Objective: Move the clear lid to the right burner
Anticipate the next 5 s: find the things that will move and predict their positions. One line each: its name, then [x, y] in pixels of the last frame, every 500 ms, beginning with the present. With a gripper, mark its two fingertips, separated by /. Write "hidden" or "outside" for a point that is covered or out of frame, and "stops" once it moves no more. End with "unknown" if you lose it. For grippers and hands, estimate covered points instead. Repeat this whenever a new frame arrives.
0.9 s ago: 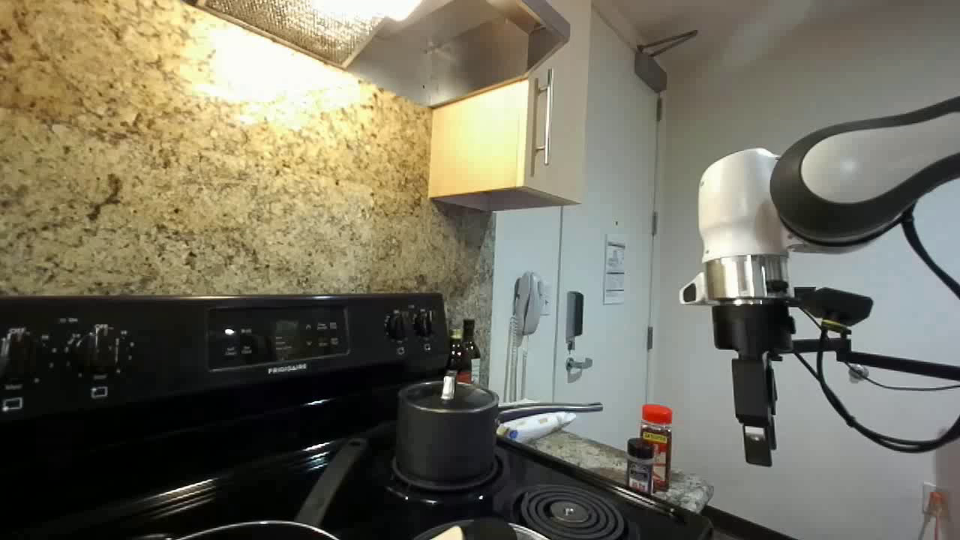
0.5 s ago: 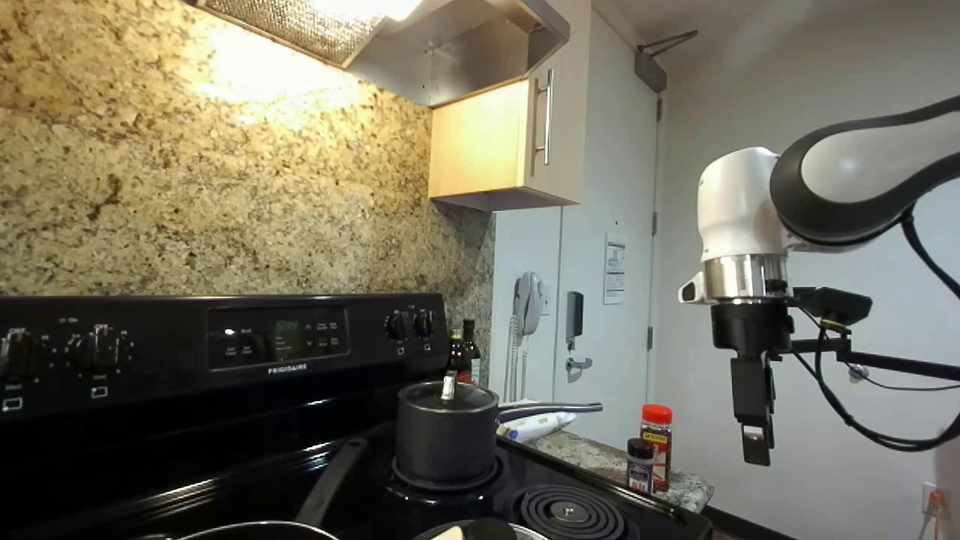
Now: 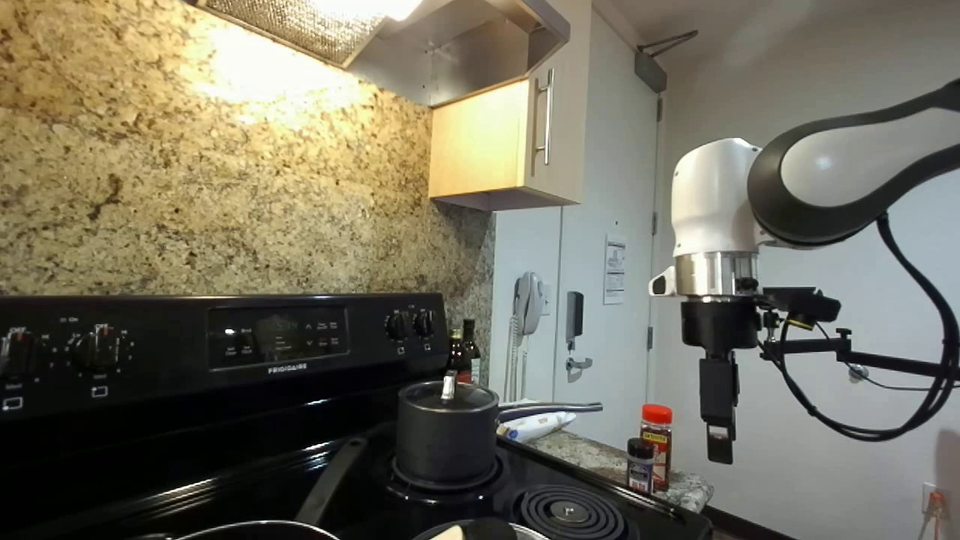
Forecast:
gripper: [726, 438]/[720, 460] [645, 435]/[637, 462] [583, 437]/[568, 467] [520, 454]/[497, 487] [508, 458]/[483, 492] [514, 487]/[480, 516] [511, 518]/outside [518, 525]/outside [515, 534]/outside outside [522, 534]/outside

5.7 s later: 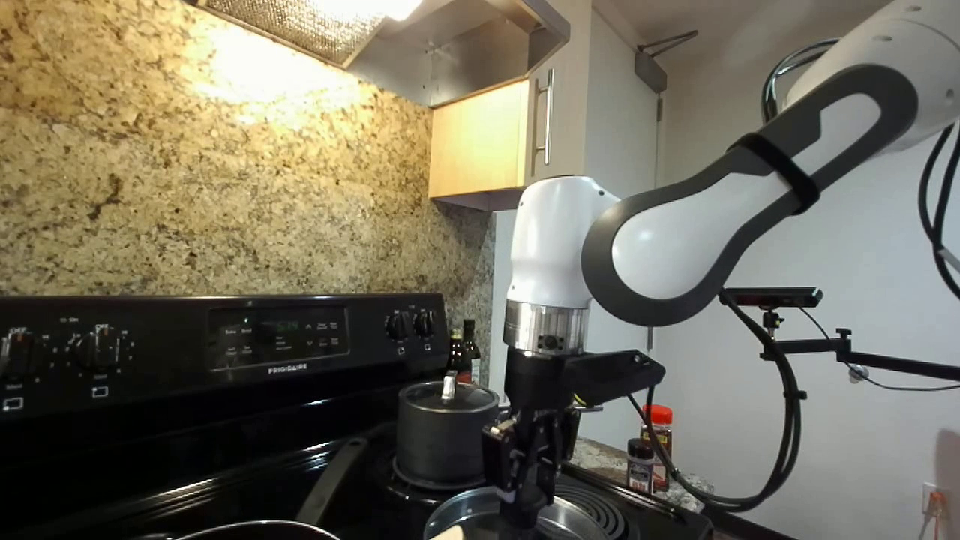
clear glass lid with black knob: [514, 525] [533, 504] [545, 486] [556, 489] [564, 495] [572, 501] stops
gripper: [543, 501]/[511, 519] [552, 468]/[523, 480] [562, 446]/[536, 454] [575, 446]/[548, 452] [585, 454]/[558, 460] [594, 463]/[567, 470] [595, 469]/[569, 476] [596, 471]/[568, 479] [597, 456]/[556, 467] [586, 435]/[547, 446] [596, 439]/[560, 456]

